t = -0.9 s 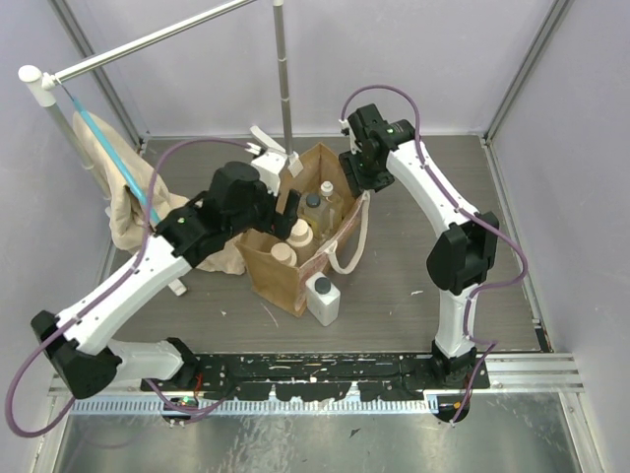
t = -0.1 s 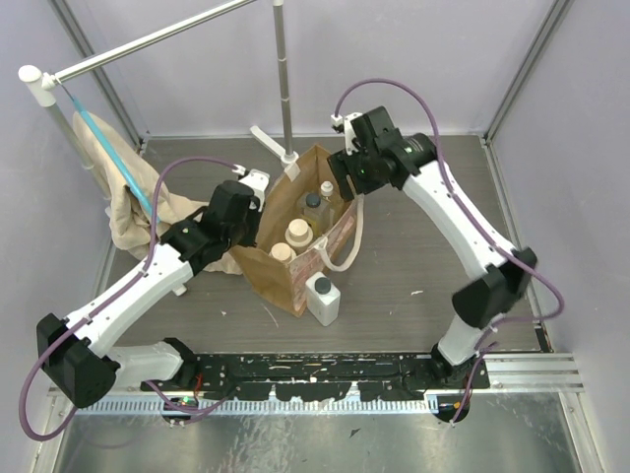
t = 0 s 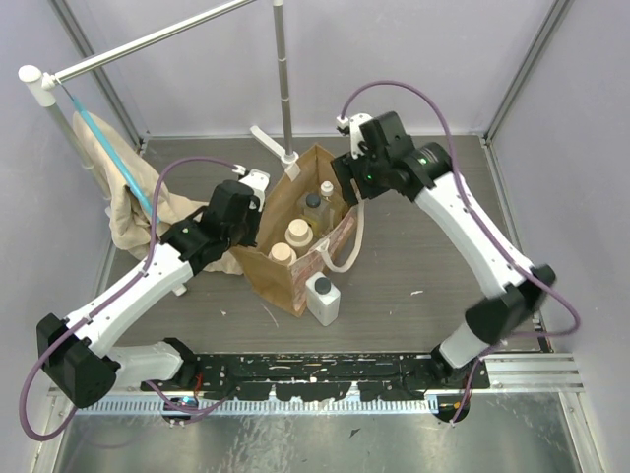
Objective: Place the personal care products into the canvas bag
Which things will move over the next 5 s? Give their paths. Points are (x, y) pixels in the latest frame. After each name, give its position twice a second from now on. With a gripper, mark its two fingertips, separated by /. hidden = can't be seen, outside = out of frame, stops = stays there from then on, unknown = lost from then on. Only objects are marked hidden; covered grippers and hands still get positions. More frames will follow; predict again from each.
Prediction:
white bottle with dark cap: (323, 299) (323, 299) (323, 299) (323, 299) (331, 299) (325, 279) (298, 234) (295, 217) (301, 226) (297, 227) (312, 228)
right gripper: (350, 206)/(367, 198) (339, 249)/(359, 266) (322, 278)/(345, 309) (300, 284)/(322, 313) (313, 286)/(331, 307) (314, 261)/(335, 284) (294, 218)/(317, 241) (284, 206)/(303, 226) (287, 213)/(305, 228) (287, 214)/(305, 223) (300, 220)/(319, 220)

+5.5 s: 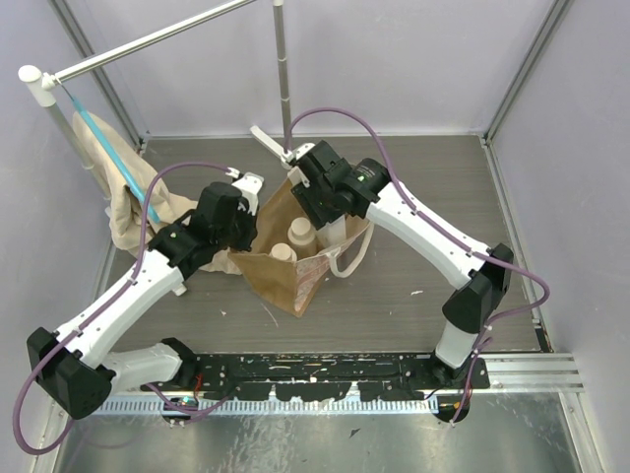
white bottle with dark cap: (330, 230) (325, 233) (326, 238) (326, 237) (323, 236) stops
beige garment: (153, 204) (153, 204) (153, 204) (153, 204) (153, 204) (153, 204) (153, 204) (153, 204) (155, 202) (152, 196) (146, 187)
blue hanger: (116, 161) (116, 161) (116, 161) (116, 161) (116, 161) (116, 161) (116, 161) (116, 161) (116, 161) (116, 151) (118, 140)
left gripper: (251, 245)/(246, 250) (250, 244)/(246, 249) (251, 242)/(246, 247) (252, 240)/(247, 245) (253, 239)/(248, 244) (254, 237)/(249, 242) (259, 227)/(254, 242) (268, 204)/(262, 240) (259, 169)/(256, 218) (231, 145)/(236, 195) (215, 136)/(224, 183)
right gripper: (316, 228)/(337, 217) (311, 233)/(332, 222) (313, 241)/(333, 231) (314, 240)/(334, 229) (313, 237)/(332, 228) (312, 238)/(331, 228) (310, 232)/(329, 222) (307, 219)/(326, 209) (310, 194)/(330, 185) (353, 164)/(373, 159) (387, 150)/(406, 148)

